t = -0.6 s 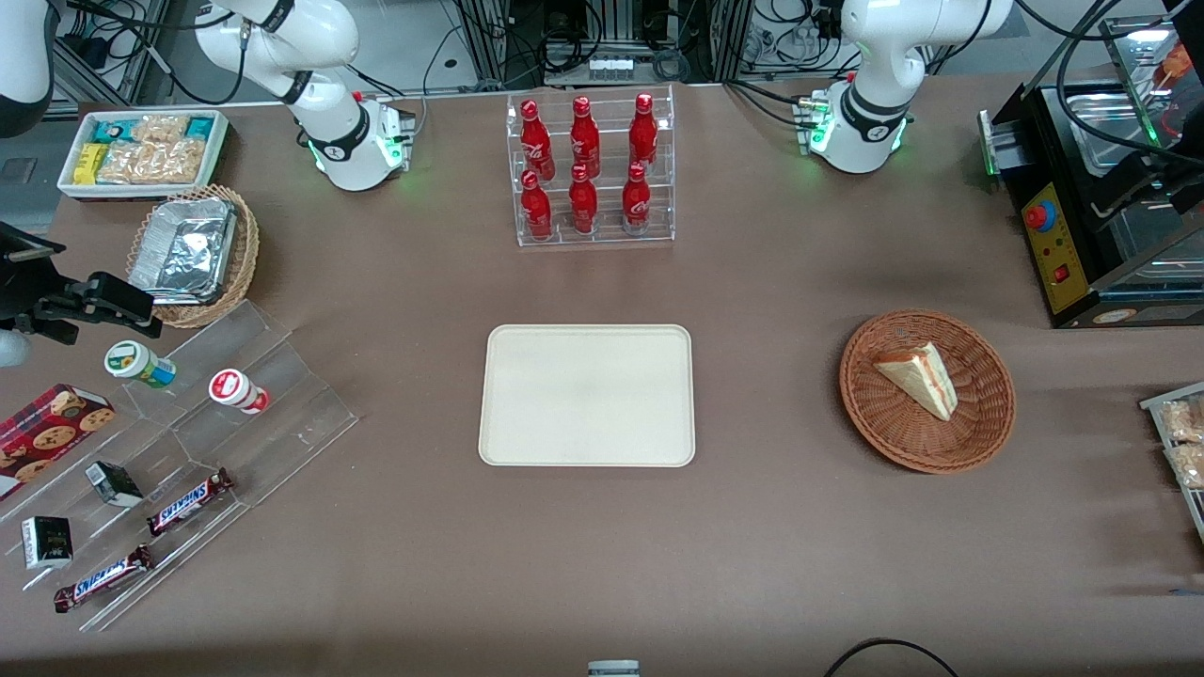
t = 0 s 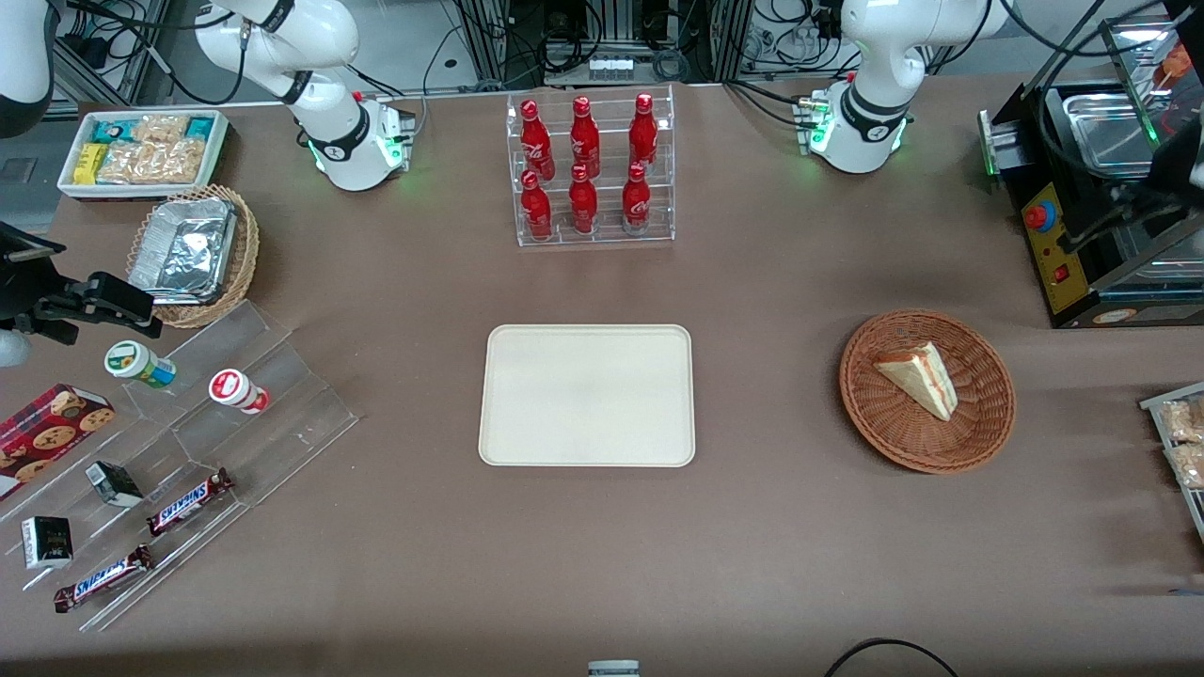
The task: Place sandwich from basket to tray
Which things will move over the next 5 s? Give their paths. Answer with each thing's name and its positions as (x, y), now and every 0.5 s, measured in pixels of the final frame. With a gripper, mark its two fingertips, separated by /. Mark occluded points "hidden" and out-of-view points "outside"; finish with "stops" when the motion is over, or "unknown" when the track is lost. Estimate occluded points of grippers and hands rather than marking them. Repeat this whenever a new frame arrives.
triangular sandwich: (920, 378) (920, 378) (920, 378) (920, 378) (920, 378) (920, 379) (919, 381) (934, 362) (891, 350) (782, 364) (703, 384)
gripper: (1066, 247)/(1145, 230) (1023, 326)/(1077, 289) (968, 370)/(1000, 328) (933, 382)/(960, 342) (924, 382)/(949, 343) (917, 383)/(939, 346) (920, 373)/(926, 362) (938, 350)/(942, 344) (904, 333)/(911, 328) (768, 330)/(776, 327) (678, 365)/(687, 363)

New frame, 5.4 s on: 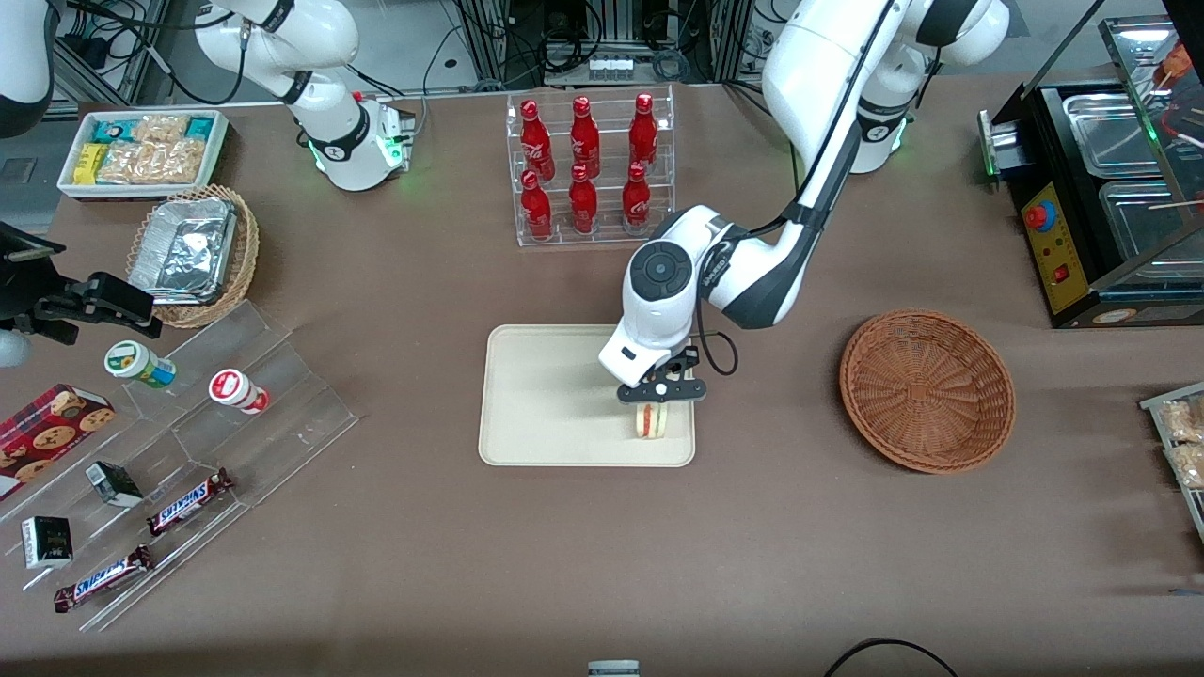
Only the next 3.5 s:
gripper: (649, 378)/(658, 378) (647, 383)/(663, 381) (629, 383)/(680, 379) (641, 364)/(698, 358) (721, 335)/(787, 320) (813, 334)/(882, 312) (969, 315)/(1042, 295) (1074, 289)/(1145, 268)

